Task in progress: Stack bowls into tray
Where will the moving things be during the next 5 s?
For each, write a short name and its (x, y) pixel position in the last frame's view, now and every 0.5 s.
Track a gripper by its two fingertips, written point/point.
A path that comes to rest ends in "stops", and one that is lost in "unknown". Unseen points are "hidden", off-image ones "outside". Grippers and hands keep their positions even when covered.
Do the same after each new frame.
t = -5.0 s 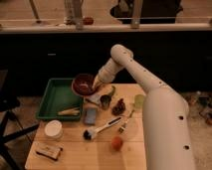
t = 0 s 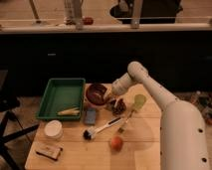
dark red bowl: (97, 95) (98, 94) (99, 93) (99, 93) (99, 92) (98, 92) (95, 91) (91, 90) (85, 89) (81, 88) (76, 87)
robot's right gripper: (105, 101)/(104, 100) (106, 100)/(105, 100) (107, 100)/(106, 99) (107, 100)/(107, 99) (108, 100)/(107, 99) (106, 99)/(105, 98) (103, 97)/(102, 97) (100, 96)/(99, 95) (94, 95)/(93, 94) (91, 95)/(90, 94) (84, 93)/(83, 93)

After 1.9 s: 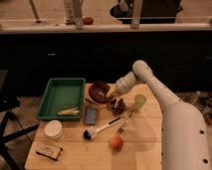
dark red bowl: (100, 93) (98, 92) (96, 91) (92, 90) (86, 89) (82, 89) (77, 88) (71, 87) (66, 89) (64, 90) (62, 92)
robot's right gripper: (108, 100)/(107, 99) (107, 99)/(106, 98) (104, 98)/(103, 97) (100, 96)/(100, 96) (95, 95)/(94, 94) (92, 95)/(91, 94) (86, 94)/(85, 93) (80, 93)/(79, 92) (75, 94)/(74, 93) (73, 96)/(72, 95) (71, 97)/(70, 97)

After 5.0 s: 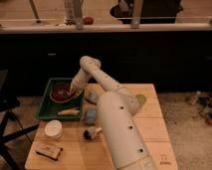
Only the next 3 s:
dark red bowl: (62, 92) (62, 91) (65, 94) (67, 97) stops
robot's right gripper: (71, 97)/(70, 97) (75, 98)/(67, 95) (79, 98)/(62, 92) (79, 98)/(62, 92) (80, 97)/(61, 91) (81, 97)/(61, 91) (82, 98)/(62, 92)

